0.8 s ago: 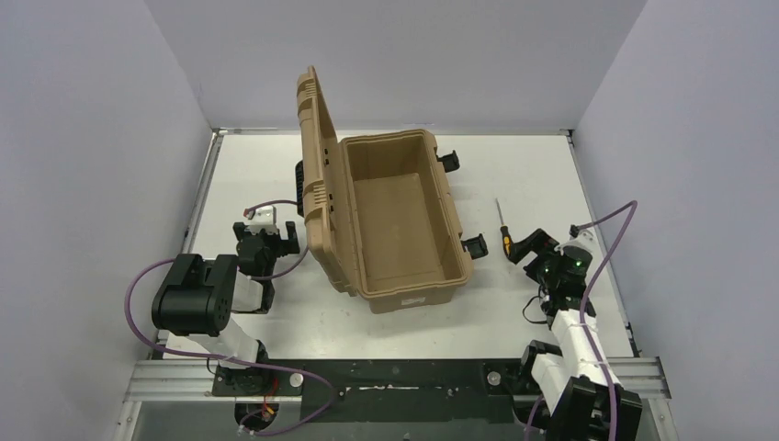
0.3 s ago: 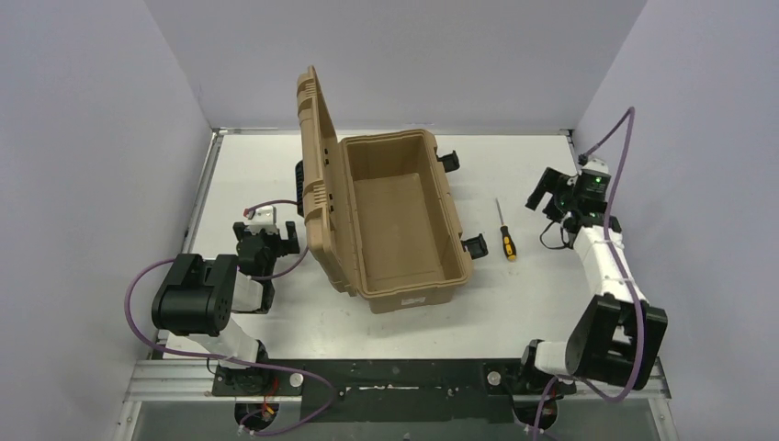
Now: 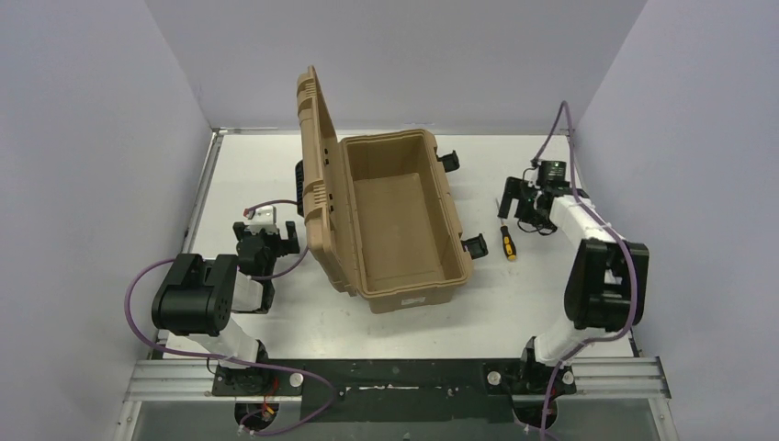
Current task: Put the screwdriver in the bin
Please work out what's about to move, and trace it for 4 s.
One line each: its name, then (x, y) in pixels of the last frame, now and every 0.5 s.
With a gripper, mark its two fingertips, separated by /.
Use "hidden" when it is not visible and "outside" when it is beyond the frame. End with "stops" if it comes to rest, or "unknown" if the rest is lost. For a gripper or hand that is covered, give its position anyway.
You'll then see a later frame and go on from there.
screwdriver with black and yellow handle: (505, 230) (505, 231) (528, 169) (442, 180) (390, 206) (394, 226) stops
right gripper: (502, 216)/(521, 220) (502, 237)/(511, 238) (522, 174)/(532, 175) (438, 185)/(447, 185) (387, 212)/(396, 210) (386, 233)/(406, 229) (377, 217)/(403, 214) (441, 172)/(466, 176) (498, 216)/(520, 221)

